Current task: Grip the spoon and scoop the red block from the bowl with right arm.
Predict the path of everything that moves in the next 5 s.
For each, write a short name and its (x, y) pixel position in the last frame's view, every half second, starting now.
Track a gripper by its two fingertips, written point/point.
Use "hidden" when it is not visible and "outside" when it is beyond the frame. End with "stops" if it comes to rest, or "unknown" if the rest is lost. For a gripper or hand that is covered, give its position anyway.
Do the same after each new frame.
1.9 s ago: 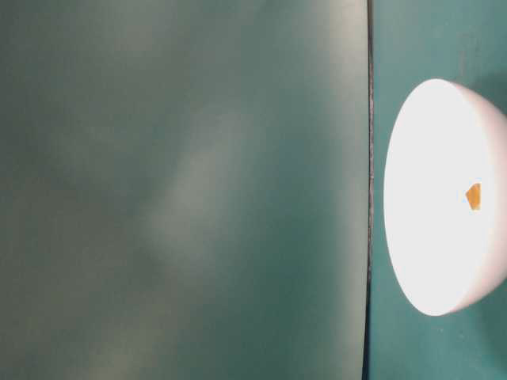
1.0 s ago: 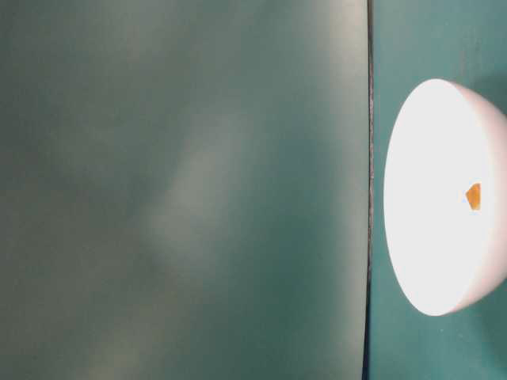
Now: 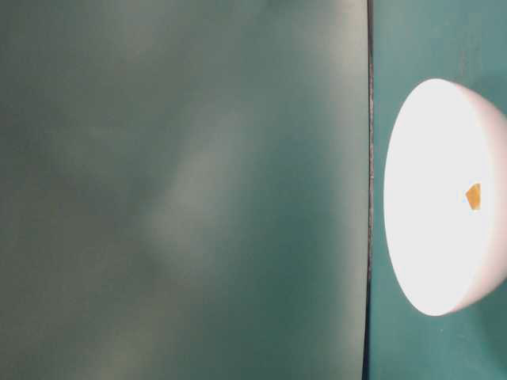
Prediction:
red plastic spoon: hidden hidden hidden hidden hidden hidden hidden hidden (474, 6) (401, 36) (275, 89)

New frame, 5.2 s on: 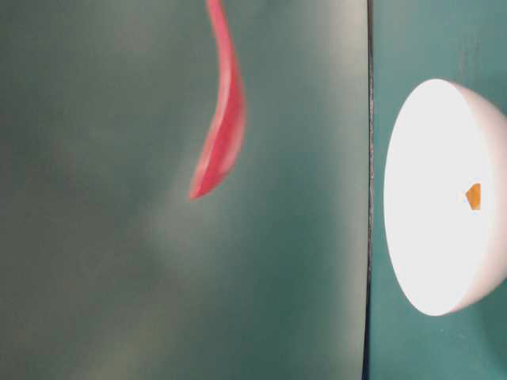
red plastic spoon: (227, 109) (193, 148) (242, 165) (292, 162) (346, 121) (416, 113) (444, 107) (443, 165) (441, 189) (436, 207) (424, 214)
small red block: (475, 197) (475, 197) (475, 197) (475, 197) (475, 197) (476, 197) (480, 197) (473, 247) (470, 266) (463, 276) (446, 282)
robot's right gripper: outside (136, 42)/(164, 62) (198, 93)/(222, 99) (238, 89)/(260, 78) (278, 56)/(294, 50) (360, 58)/(360, 52) (396, 68)/(389, 61) (400, 128)/(391, 115) (397, 147)/(390, 134) (396, 164)/(389, 149) (397, 162)/(390, 147)

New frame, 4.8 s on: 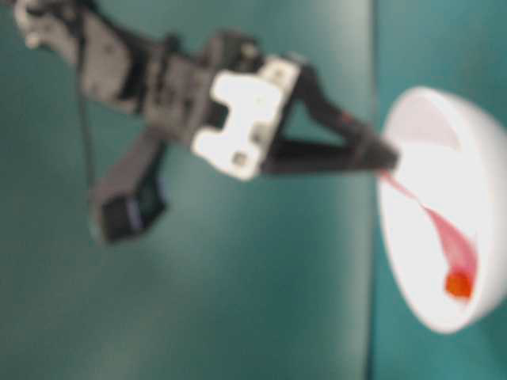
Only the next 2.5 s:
red plastic spoon: (434, 215) (404, 213) (332, 200) (236, 175) (151, 150) (126, 145)
small red block: (459, 285) (424, 278) (339, 260) (232, 231) (142, 203) (114, 198)
white bowl: (448, 208) (451, 199) stops
robot's right gripper: (393, 172)/(387, 156) (362, 165)/(361, 151) (306, 135)/(313, 125) (189, 96)/(213, 95) (80, 50)/(120, 58) (68, 45)/(111, 55)

